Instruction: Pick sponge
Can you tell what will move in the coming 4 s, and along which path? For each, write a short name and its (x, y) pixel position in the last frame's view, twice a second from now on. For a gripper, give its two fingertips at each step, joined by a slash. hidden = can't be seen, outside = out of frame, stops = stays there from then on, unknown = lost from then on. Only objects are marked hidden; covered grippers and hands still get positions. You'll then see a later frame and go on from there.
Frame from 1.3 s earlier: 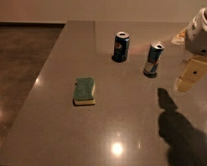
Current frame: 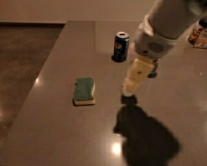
green and yellow sponge: (84, 91) (84, 91) (84, 91) (84, 91) (84, 91) (82, 92) (84, 87) (89, 79) (94, 70)
robot gripper: (127, 94)/(133, 46) (112, 100)/(120, 54) (97, 106)/(108, 62) (85, 110)/(98, 67) (78, 111)/(91, 70) (79, 107)/(85, 79) (83, 99)/(87, 77) (89, 90)/(92, 70) (94, 80)/(98, 61)

